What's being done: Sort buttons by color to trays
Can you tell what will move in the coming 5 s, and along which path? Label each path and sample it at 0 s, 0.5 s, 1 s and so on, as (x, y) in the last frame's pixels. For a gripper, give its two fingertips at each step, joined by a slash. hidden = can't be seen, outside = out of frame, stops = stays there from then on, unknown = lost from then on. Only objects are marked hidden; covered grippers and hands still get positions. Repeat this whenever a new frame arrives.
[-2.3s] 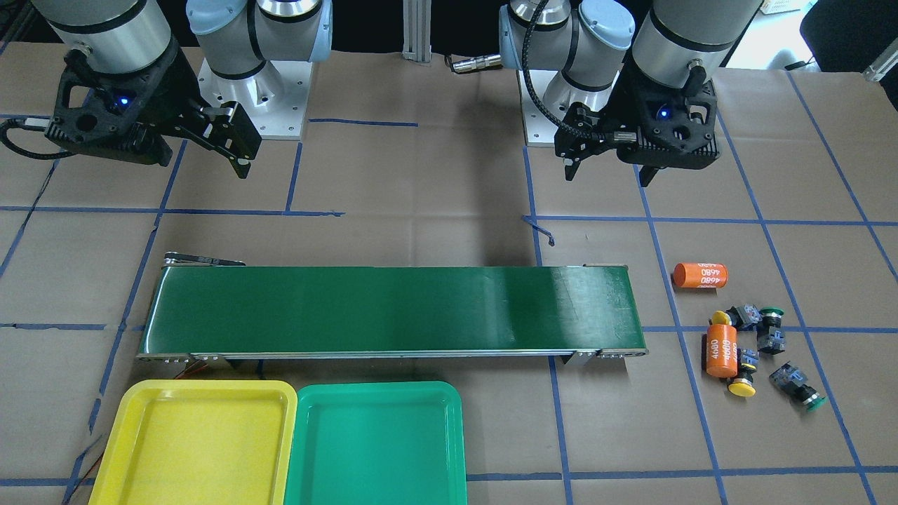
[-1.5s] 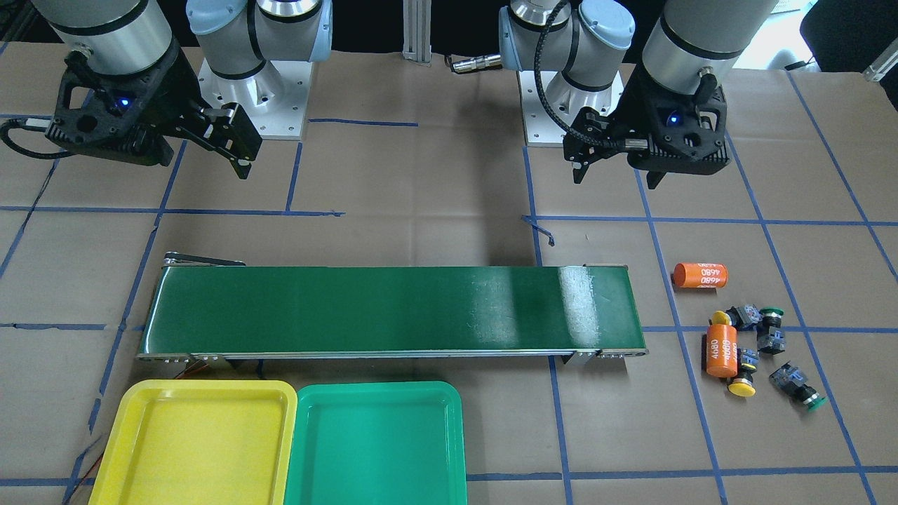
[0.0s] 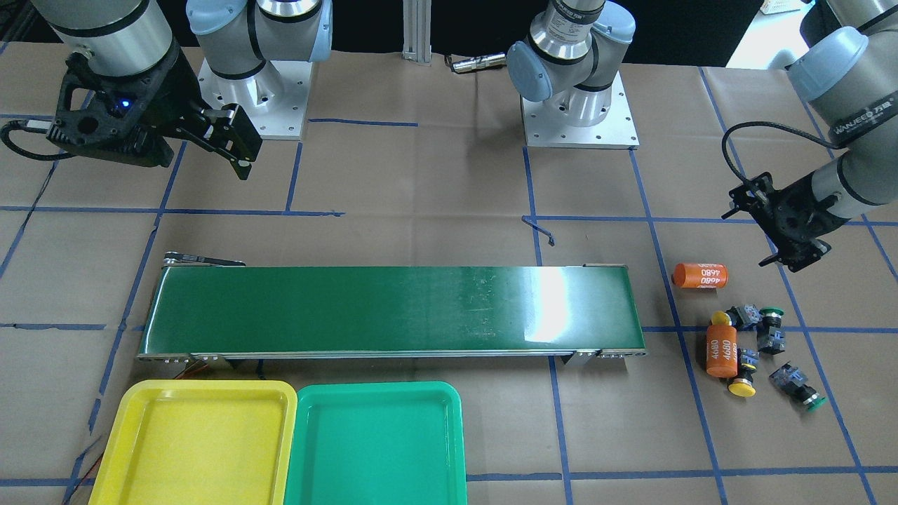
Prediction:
orange cylinder: (700, 275) (700, 275) (700, 275) (702, 276) (704, 278) (707, 276) (662, 281) (615, 287) (573, 291) (544, 294) (515, 297)
robot's left gripper: (758, 261)/(724, 219) (729, 291)/(713, 245) (710, 302)/(700, 258) (700, 295)/(692, 258) (704, 289)/(699, 265) (696, 293)/(693, 267) (625, 298)/(624, 270) (596, 302)/(593, 275) (620, 312)/(611, 264) (702, 310)/(670, 266) (751, 337)/(704, 303)
robot's right gripper: (244, 174)/(173, 162) (244, 174)/(173, 162) (244, 174)/(174, 162) (245, 175)/(174, 163) (245, 175)/(174, 163) (245, 175)/(175, 163) (250, 173)/(178, 167) (258, 165)/(186, 181) (275, 146)/(225, 191) (298, 138)/(280, 193) (301, 163)/(297, 219)

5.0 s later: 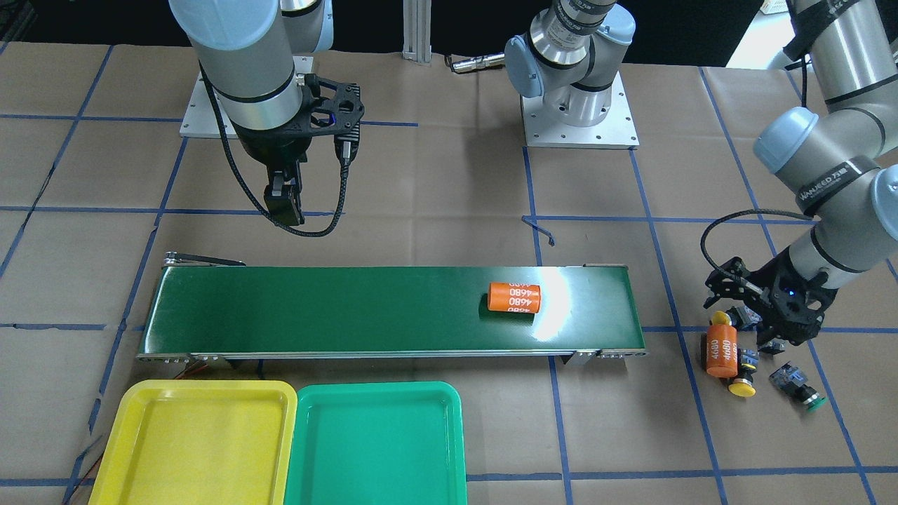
orange cylinder: (514, 297) (485, 297) (455, 298) (424, 299) (394, 303) (366, 304) (339, 303) (314, 303) (287, 303) (255, 303) (218, 303)
orange cylinder: (721, 351) (721, 351) (718, 351) (713, 351) (713, 350) (694, 340) (664, 324) (605, 307) (556, 294) (534, 293) (499, 293)
robot's left gripper: (752, 339)/(705, 305) (757, 355)/(710, 326) (740, 352)/(694, 328) (724, 350)/(679, 331) (710, 348)/(682, 336) (724, 343)/(699, 327) (654, 332)/(637, 308) (575, 314)/(570, 287) (569, 311)/(562, 271) (640, 322)/(617, 274) (722, 329)/(695, 283)
robot's right gripper: (301, 165)/(297, 221) (308, 194)/(307, 246) (315, 190)/(313, 241) (316, 184)/(311, 235) (318, 184)/(309, 235) stops

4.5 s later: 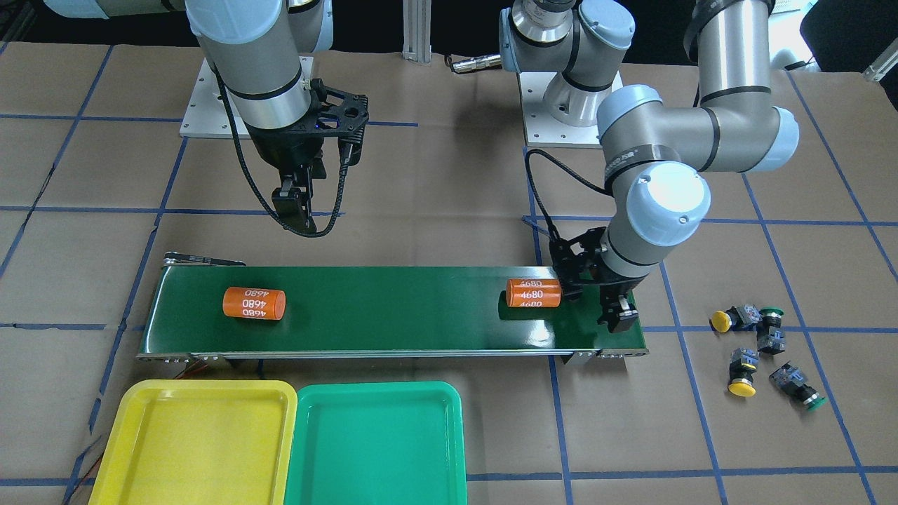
orange cylinder: (254, 303) (216, 303) (179, 303) (144, 308) (112, 317) (90, 323) stops
orange cylinder: (533, 293) (498, 293) (463, 293) (434, 293) (410, 293) (384, 293) (354, 293) (319, 293) (285, 293) (251, 293) (217, 293)
yellow push button: (735, 320) (735, 320) (735, 320) (736, 322) (738, 325) (718, 323) (650, 312) (581, 303) (537, 299) (507, 298) (476, 297)
robot's left gripper: (644, 323)/(621, 275) (724, 329)/(697, 283) (751, 341)/(728, 295) (743, 342)/(725, 304) (737, 336)/(728, 316) (702, 325)/(694, 303) (610, 317)/(606, 295) (564, 308)/(562, 281) (611, 322)/(599, 283) (718, 350)/(681, 311) (777, 378)/(731, 350)
robot's right gripper: (320, 180)/(310, 230) (323, 179)/(313, 229) (343, 185)/(332, 234) (350, 192)/(339, 241) (331, 179)/(320, 232) (299, 175)/(288, 230) (295, 174)/(285, 229) (297, 172)/(287, 227) (299, 172)/(289, 226) (306, 175)/(297, 229) (342, 206)/(334, 259)

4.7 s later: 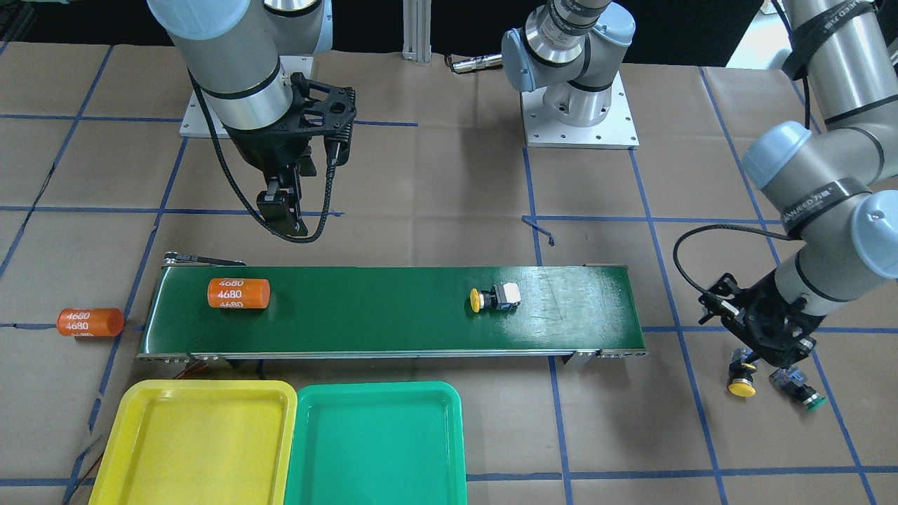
orange cylinder: (239, 293) (204, 293) (170, 292) (148, 283) (152, 258) (154, 240) hidden hidden hidden hidden (166, 220)
yellow push button: (495, 297) (465, 297) (435, 297) (404, 299) (375, 302) (339, 317) (289, 358) (239, 399) (218, 420) (214, 430) (210, 440)
yellow push button: (744, 372) (744, 370) (745, 368) (722, 355) (650, 320) (591, 296) (563, 297) (534, 297) (505, 298) (476, 298) (447, 299)
robot's left gripper: (751, 360)/(708, 326) (772, 381)/(728, 356) (748, 375)/(722, 361) (732, 352)/(715, 341) (652, 315)/(641, 299) (598, 303)/(594, 286) (611, 314)/(596, 272) (721, 324)/(685, 282) (790, 329)/(743, 298) (792, 341)/(745, 316) (787, 349)/(747, 330)
robot's right gripper: (314, 181)/(305, 236) (365, 224)/(358, 276) (401, 253)/(398, 304) (394, 267)/(399, 316) (366, 280)/(367, 321) (339, 300)/(339, 318) (293, 308)/(291, 326) (221, 372)/(219, 393) (198, 420)/(195, 444) (201, 366)/(189, 424) (298, 297)/(288, 356)

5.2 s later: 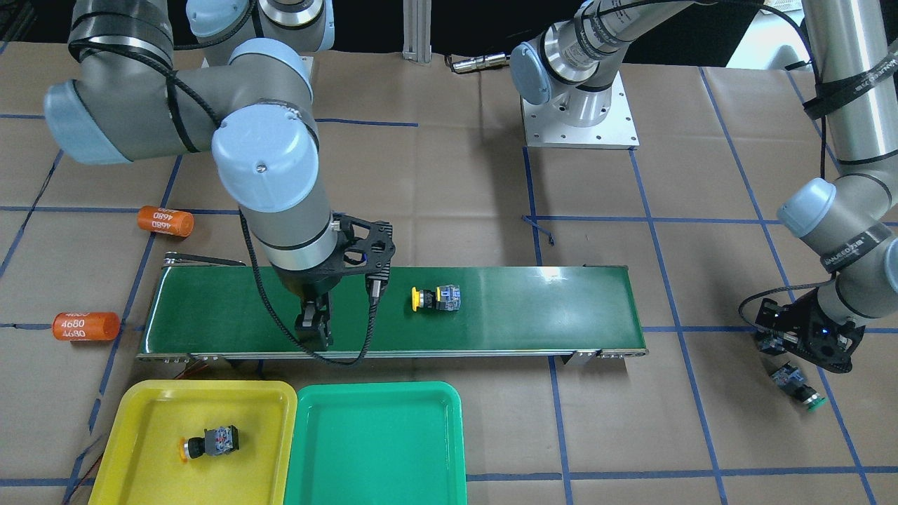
yellow push button: (436, 299) (410, 299) (379, 302) (345, 307) (303, 317) (243, 339) (184, 361) (199, 464) (209, 503) stops
green push button: (773, 334) (757, 323) (696, 315) (612, 307) (547, 301) (525, 300) (503, 299) (465, 299) (433, 299) (406, 299) (380, 299)
green push button: (797, 386) (797, 386) (797, 386) (797, 386) (797, 386) (797, 386) (797, 386) (797, 386) (807, 381) (818, 376) hidden
robot's left gripper: (780, 347)/(754, 335) (758, 332)/(742, 321) (660, 324)/(649, 307) (580, 311)/(576, 293) (614, 322)/(600, 281) (705, 359)/(688, 308) (766, 394)/(762, 345) (782, 394)/(789, 351) (784, 385)/(791, 349) (787, 375)/(789, 360) (761, 352)/(759, 334)
robot's right gripper: (330, 284)/(322, 341) (381, 265)/(375, 317) (380, 270)/(378, 318) (354, 281)/(349, 325) (317, 302)/(315, 320) (259, 306)/(257, 325) (182, 402)/(179, 424) (189, 497)/outside (199, 455)/outside (206, 329)/(197, 393) (248, 257)/(233, 313)

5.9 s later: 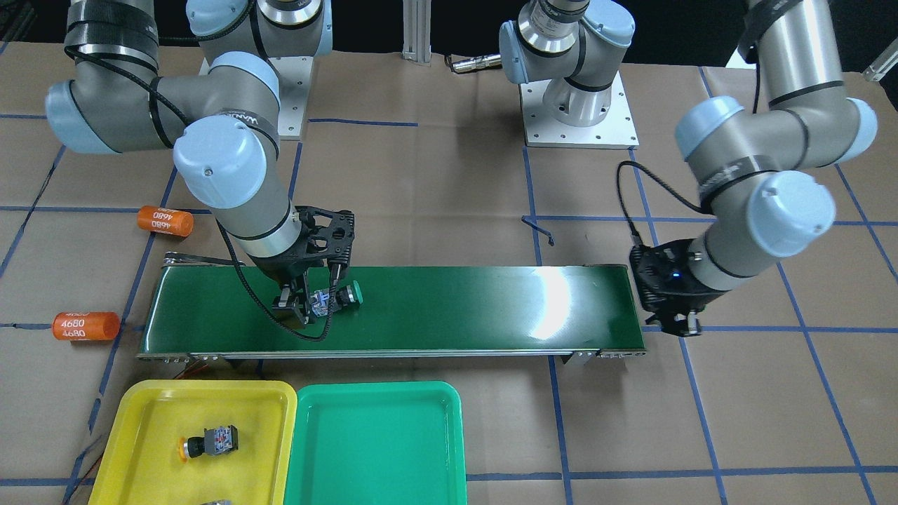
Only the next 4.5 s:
green push button: (335, 299) (299, 304) (264, 309) (228, 314) (289, 366) (351, 419) (375, 447) (379, 461) stops
green push button: hidden hidden hidden (501, 295) (471, 295) (441, 295) (412, 295) (383, 295) (352, 295) (330, 295)
robot's left gripper: (581, 309)/(578, 291) (549, 307)/(545, 283) (568, 292)/(541, 245) (605, 216)/(552, 183) (637, 184)/(570, 173) (642, 183)/(575, 180) (650, 183)/(582, 180) (662, 181)/(594, 180) stops
robot's right gripper: (321, 273)/(318, 322) (300, 281)/(298, 325) (265, 296)/(263, 320) (237, 312)/(235, 332) (290, 371)/(290, 393) (355, 412)/(356, 437) (337, 354)/(337, 414) (318, 276)/(317, 335) (333, 265)/(330, 317) (320, 267)/(316, 317)

